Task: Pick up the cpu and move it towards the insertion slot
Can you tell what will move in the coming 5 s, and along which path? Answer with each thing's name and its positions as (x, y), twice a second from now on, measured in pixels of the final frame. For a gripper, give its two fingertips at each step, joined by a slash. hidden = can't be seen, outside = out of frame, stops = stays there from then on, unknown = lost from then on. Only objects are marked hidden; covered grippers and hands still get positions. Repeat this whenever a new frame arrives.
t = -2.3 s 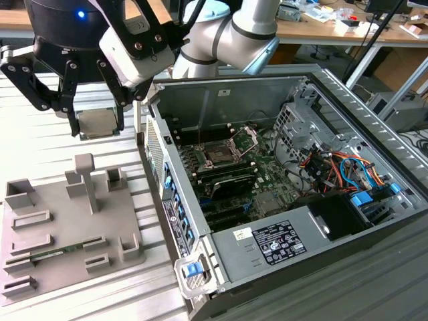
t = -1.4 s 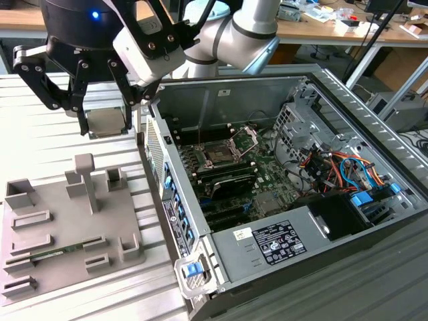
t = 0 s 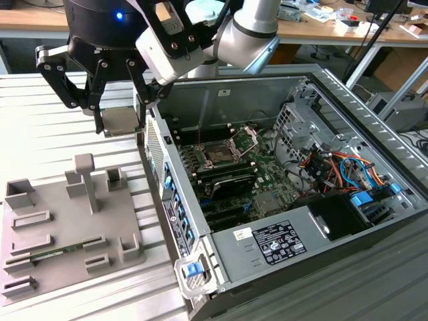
square silver CPU chip: (120, 122) (127, 121) (133, 120) (138, 120) (145, 119) (149, 118) (153, 118) (157, 117) (161, 117) (165, 116) (170, 116)
gripper: (143, 134)/(111, 141) (149, 134)/(117, 140) (154, 133)/(122, 139) (158, 132)/(126, 138) (163, 131)/(132, 137) (167, 131)/(137, 136) (171, 130)/(141, 136) (174, 129)/(144, 135) (177, 129)/(148, 135) (180, 128)/(151, 134) (184, 128)/(155, 133)

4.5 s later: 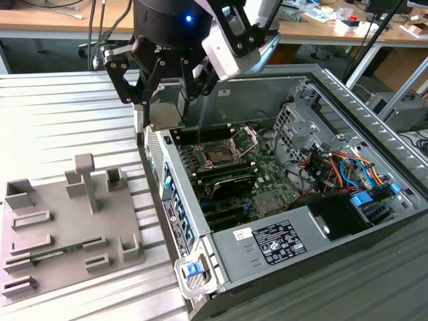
square silver CPU chip: (165, 116) (170, 116) (175, 116) (180, 115) (185, 115) (189, 114) (193, 114) (197, 113) (201, 113) (204, 113) (207, 112)
gripper: (180, 128)/(151, 134) (184, 128)/(155, 133) (189, 127)/(160, 132) (193, 126)/(164, 132) (197, 126)/(169, 131) (202, 125)/(174, 130) (206, 124)/(178, 130) (208, 124)/(181, 129) (211, 123)/(184, 129) (215, 123)/(188, 128) (218, 122)/(191, 127)

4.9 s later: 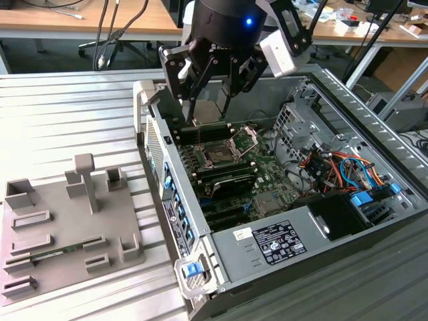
square silver CPU chip: (207, 112) (211, 112) (214, 112) (217, 111) (220, 111) (223, 111) (226, 110) (230, 110) (234, 110) (237, 109) (240, 109)
gripper: (217, 122)/(190, 128) (220, 122)/(193, 127) (223, 121)/(197, 126) (226, 121)/(201, 126) (230, 120)/(204, 125) (232, 120)/(207, 125) (234, 120)/(209, 124) (238, 119)/(213, 124) (241, 119)/(216, 123) (244, 118)/(219, 123) (246, 118)/(221, 122)

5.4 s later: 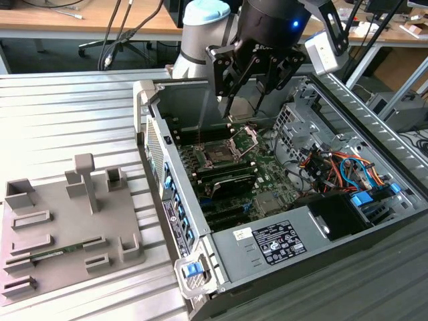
square silver CPU chip: (242, 109) (245, 108) (248, 108) (251, 108) (253, 108) (256, 108) (258, 108) (261, 107) (263, 107) (265, 107) (267, 106)
gripper: (247, 118)/(223, 122) (250, 117)/(226, 122) (253, 117)/(229, 121) (256, 116)/(233, 121) (259, 116)/(235, 120) (261, 115)/(238, 120) (263, 115)/(240, 119) (266, 115)/(243, 119) (268, 114)/(245, 119) (269, 114)/(247, 118) (271, 114)/(249, 118)

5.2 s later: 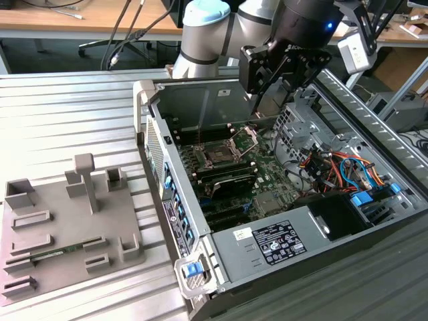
square silver CPU chip: (268, 106) (272, 106) (274, 106) (277, 105) (279, 105) (282, 104) (284, 104) (286, 104) (288, 104) (291, 104) (293, 104)
gripper: (272, 114)/(250, 118) (275, 113)/(252, 117) (277, 113)/(255, 117) (279, 112)/(258, 117) (281, 112)/(260, 116) (284, 112)/(263, 116) (287, 111)/(265, 115) (289, 111)/(268, 115) (291, 111)/(270, 115) (293, 110)/(272, 114) (295, 110)/(275, 114)

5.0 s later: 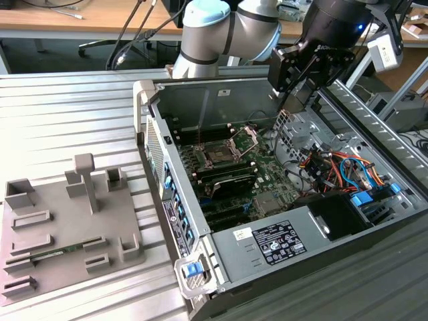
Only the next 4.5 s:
square silver CPU chip: (293, 104) (295, 103) (298, 103) (300, 103) (302, 103) (304, 102) (306, 102) (308, 102) (311, 102) (313, 102)
gripper: (295, 110)/(275, 114) (297, 110)/(277, 113) (300, 109)/(279, 113) (302, 109)/(281, 113) (303, 109)/(283, 112) (306, 108)/(286, 112) (308, 108)/(288, 112) (310, 108)/(290, 111) (312, 107)/(292, 111) (314, 107)/(295, 111)

